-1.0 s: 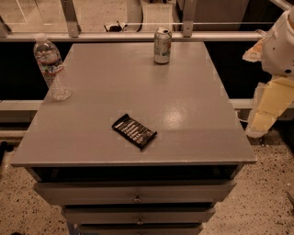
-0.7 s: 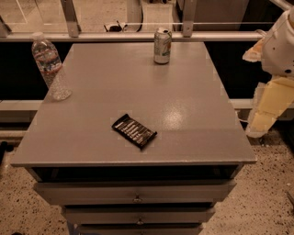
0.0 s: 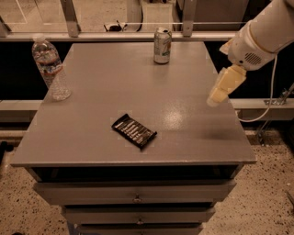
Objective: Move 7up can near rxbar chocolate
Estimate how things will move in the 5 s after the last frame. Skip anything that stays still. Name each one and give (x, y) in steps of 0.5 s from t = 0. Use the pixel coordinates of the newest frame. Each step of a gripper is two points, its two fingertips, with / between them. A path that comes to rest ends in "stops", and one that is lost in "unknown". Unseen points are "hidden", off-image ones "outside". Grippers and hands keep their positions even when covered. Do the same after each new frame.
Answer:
silver 7up can: (162, 46) (162, 46) (162, 46) (162, 46) (162, 46) (162, 46) (162, 46) (161, 45) (157, 44) (154, 56) (159, 75)
robot gripper: (211, 103)/(221, 49) (190, 84)/(209, 38) (169, 66)/(197, 27) (160, 56)/(187, 27) (156, 52)/(178, 29) (154, 49)/(169, 32) (152, 47)/(161, 34) (152, 46)/(158, 36) (148, 46)/(154, 35) (147, 59)/(152, 45) (153, 78)/(158, 61)

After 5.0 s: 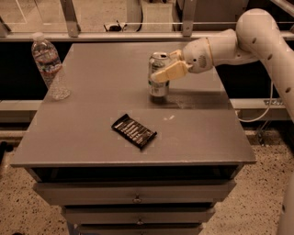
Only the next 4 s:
silver 7up can: (159, 75) (165, 82) (167, 89) (161, 98) (156, 104) (155, 104) stops
robot gripper: (153, 78)/(158, 61) (161, 87)/(166, 68) (164, 96)/(168, 75) (157, 107)/(160, 83) (153, 113)/(154, 88) (159, 119)/(154, 83) (164, 124)/(154, 78) (174, 123)/(163, 69) (193, 107)/(192, 54)

